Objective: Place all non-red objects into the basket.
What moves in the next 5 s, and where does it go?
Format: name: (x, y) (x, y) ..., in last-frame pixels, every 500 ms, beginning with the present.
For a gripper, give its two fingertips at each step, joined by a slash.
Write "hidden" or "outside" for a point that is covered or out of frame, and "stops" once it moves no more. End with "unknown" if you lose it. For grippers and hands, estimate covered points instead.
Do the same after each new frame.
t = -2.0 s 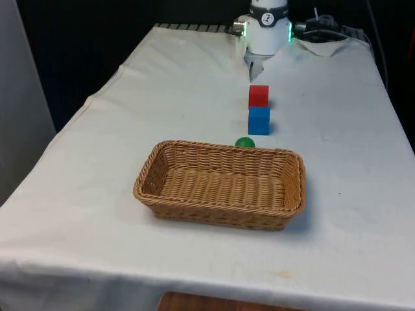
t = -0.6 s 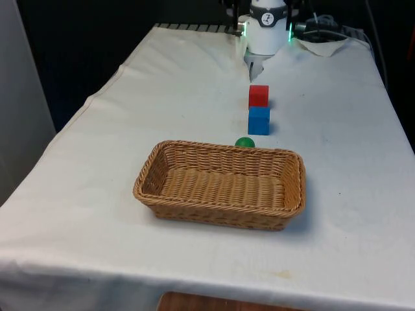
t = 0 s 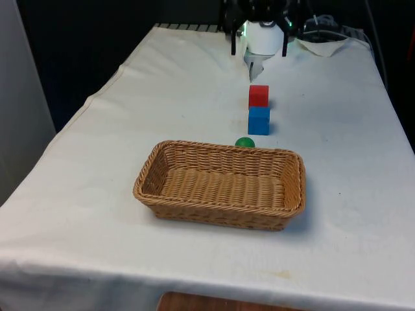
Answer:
black two-finger gripper: (233, 54)/(284, 56) (230, 65)/(279, 68) (224, 72)/(272, 75) (223, 83)/(270, 87) (222, 97)/(269, 100) (223, 106)/(268, 110) (223, 119)/(268, 124) (223, 130)/(267, 136) (224, 136)/(266, 142) (224, 145)/(266, 149) (231, 150)/(255, 152)

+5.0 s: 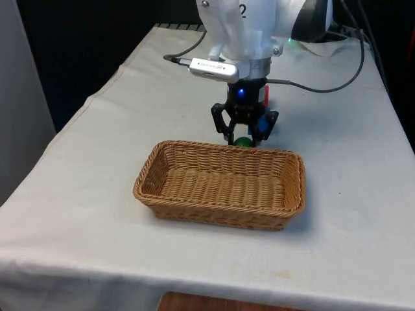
green ball: (243, 146) (241, 137) (238, 117) (236, 118) (237, 143) (240, 164) (243, 176) (245, 172) stops
black two-finger gripper: (231, 150)/(255, 152) (228, 142)/(252, 145) (224, 122)/(249, 126) (222, 124)/(248, 126) (222, 150)/(250, 153) (224, 168)/(252, 173) (221, 177)/(258, 183) (215, 166)/(264, 174) (218, 146)/(268, 152) (226, 121)/(276, 124) (237, 107)/(285, 108)

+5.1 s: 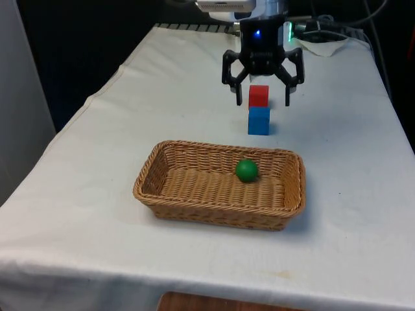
blue cube: (259, 121) (259, 121) (259, 121) (259, 121) (259, 121) (259, 121) (259, 121) (258, 121) (253, 119) (250, 107) (251, 91)
black two-finger gripper: (239, 105)/(287, 106) (243, 91)/(290, 90) (244, 91)/(289, 90) (241, 95)/(285, 94) (238, 99)/(280, 98) (237, 105)/(278, 105) (236, 112)/(276, 113) (236, 119)/(273, 120) (241, 122)/(265, 123) (238, 111)/(263, 111) (238, 96)/(264, 95)

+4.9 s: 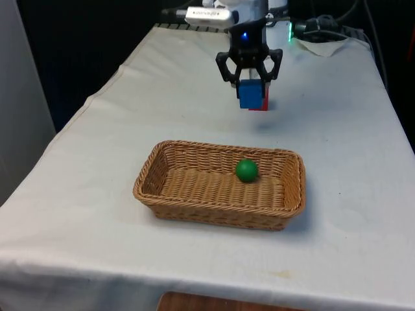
blue cube: (251, 94) (252, 82) (251, 74) (246, 76) (236, 91) (225, 111) (215, 132) (209, 156) (206, 174) (206, 181) (206, 181)
black two-finger gripper: (238, 98)/(264, 98) (238, 87)/(265, 85) (237, 79)/(266, 77) (231, 82)/(262, 80) (221, 97)/(253, 96) (209, 117)/(241, 116) (199, 137)/(232, 138) (193, 159)/(225, 162) (189, 175)/(222, 179) (185, 179)/(227, 184) (186, 166)/(236, 171)

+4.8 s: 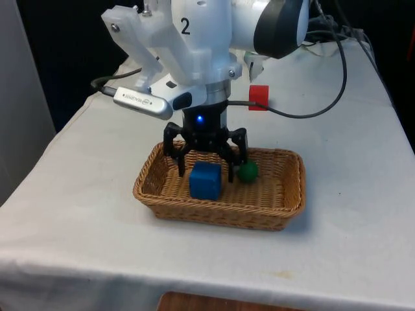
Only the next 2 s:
black two-finger gripper: (182, 176)/(231, 182) (193, 151)/(243, 154) (203, 123)/(253, 124) (213, 94)/(263, 93) (221, 66)/(270, 63)

